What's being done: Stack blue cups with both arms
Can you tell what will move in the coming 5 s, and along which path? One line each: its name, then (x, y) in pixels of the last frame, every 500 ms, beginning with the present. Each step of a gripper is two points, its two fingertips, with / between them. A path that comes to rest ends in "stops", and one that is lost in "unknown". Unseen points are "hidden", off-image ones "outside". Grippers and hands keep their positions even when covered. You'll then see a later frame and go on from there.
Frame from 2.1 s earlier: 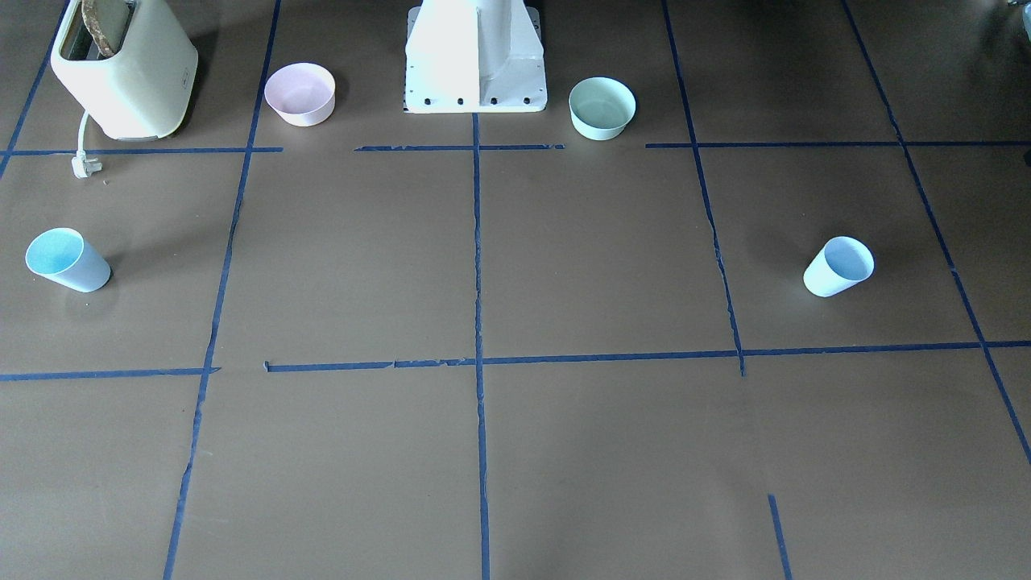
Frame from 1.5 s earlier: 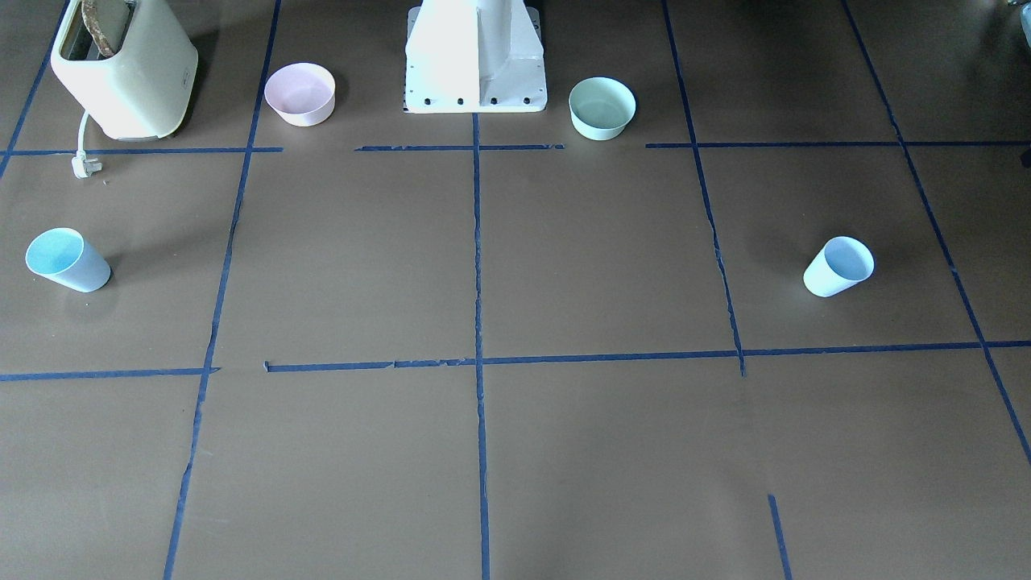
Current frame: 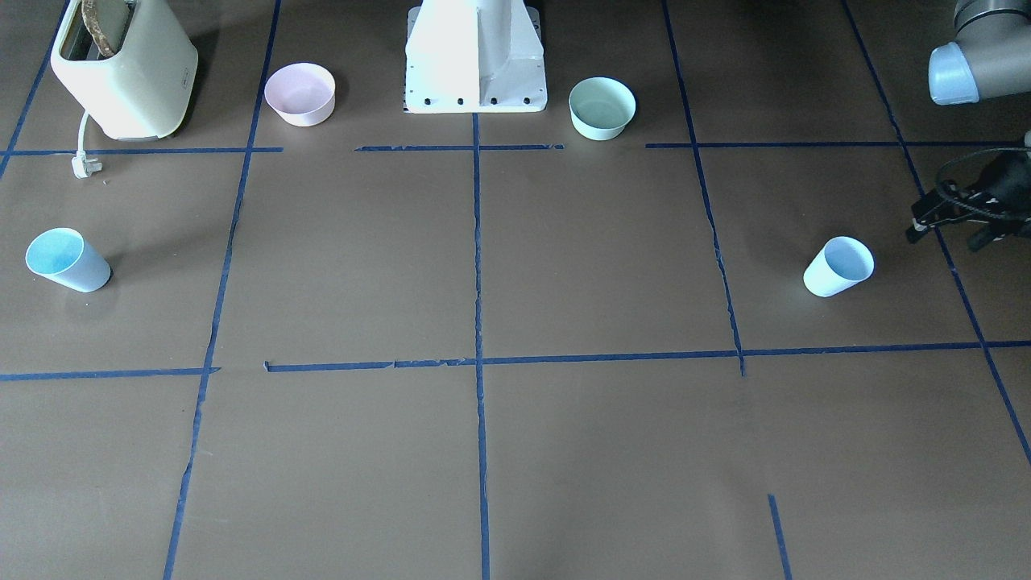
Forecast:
light blue cup: (838, 267) (838, 267) (838, 267) (836, 265) (791, 260) (692, 267) (597, 274) (522, 284) (485, 288) stops
robot's left gripper: (965, 248)/(909, 240) (908, 260)/(856, 259) (882, 260)/(833, 260) (854, 266)/(844, 266) (829, 258)/(827, 258) (758, 276)/(756, 275) (607, 279)/(604, 279) (513, 290)/(510, 290) (504, 285)/(499, 285) (528, 278)/(482, 279) (665, 271)/(604, 262)

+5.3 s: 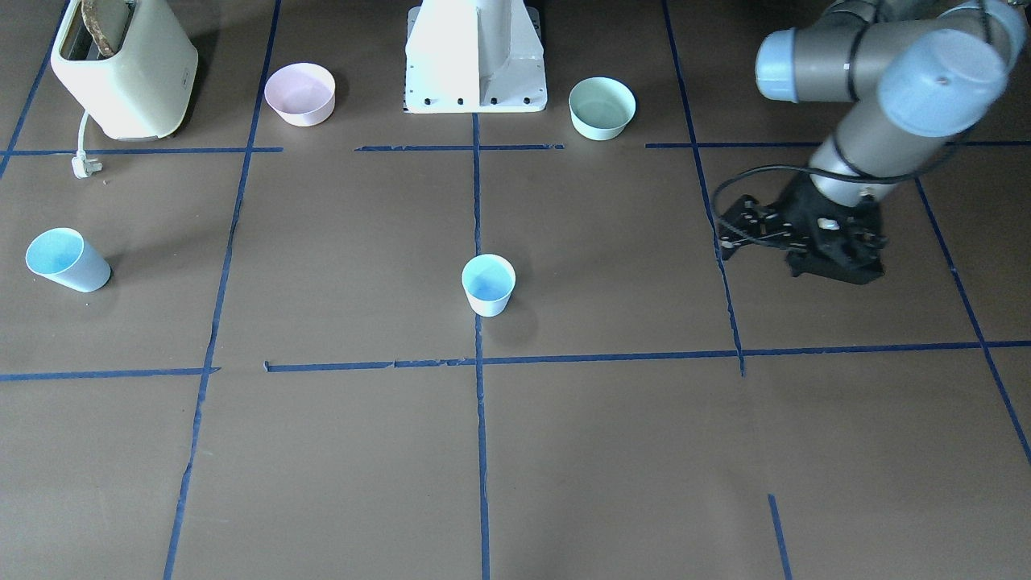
light blue cup: (68, 259) (68, 259) (68, 259) (68, 259) (68, 259) (68, 259) (68, 259) (68, 259) (75, 262) (124, 263) (226, 257)
robot's left gripper: (783, 272)/(720, 257) outside/(978, 230) outside outside outside/(1023, 156) outside/(1023, 156) outside/(1023, 157) outside/(1023, 156) outside/(1023, 156) outside/(1025, 157) outside/(1029, 154)
robot's right gripper: outside outside outside (55, 257)/outside (75, 259)/(8, 263) (60, 245)/outside (57, 250)/outside (62, 257)/(9, 263) (50, 264)/(40, 265) (83, 278)/(80, 278) (134, 283)/(131, 283)

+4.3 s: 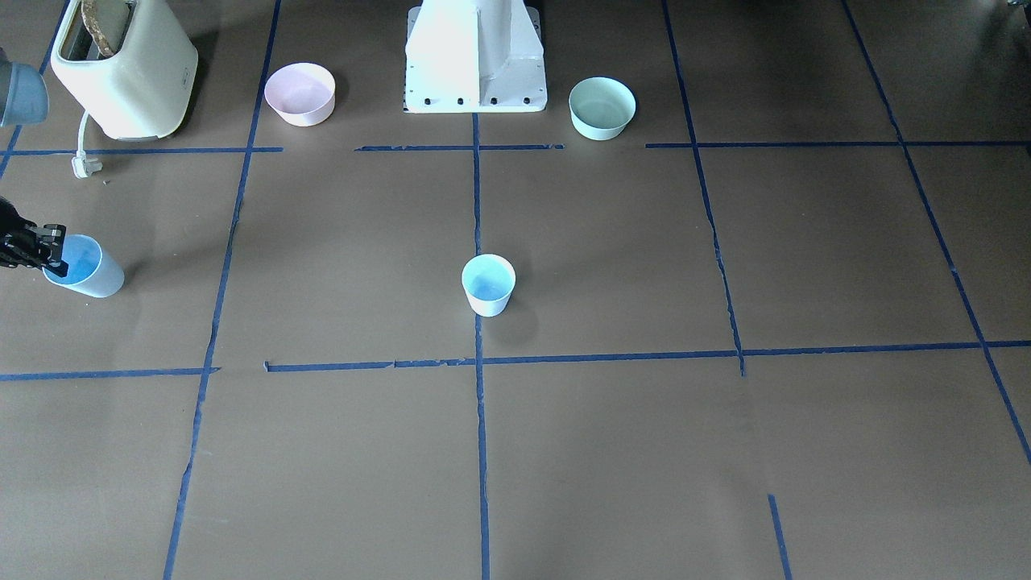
light blue cup: (84, 266) (185, 259) (286, 253) (398, 249) (477, 250) (485, 258) (487, 274) stops
robot's right gripper: (66, 271)/(64, 271) (108, 287)/(105, 287) (219, 266)/(216, 265) (399, 239)/(396, 238) (460, 248)/(458, 248) (464, 252)/(462, 251) (472, 253)/(458, 250) (464, 269)/(409, 258) (252, 322)/(181, 324) outside outside

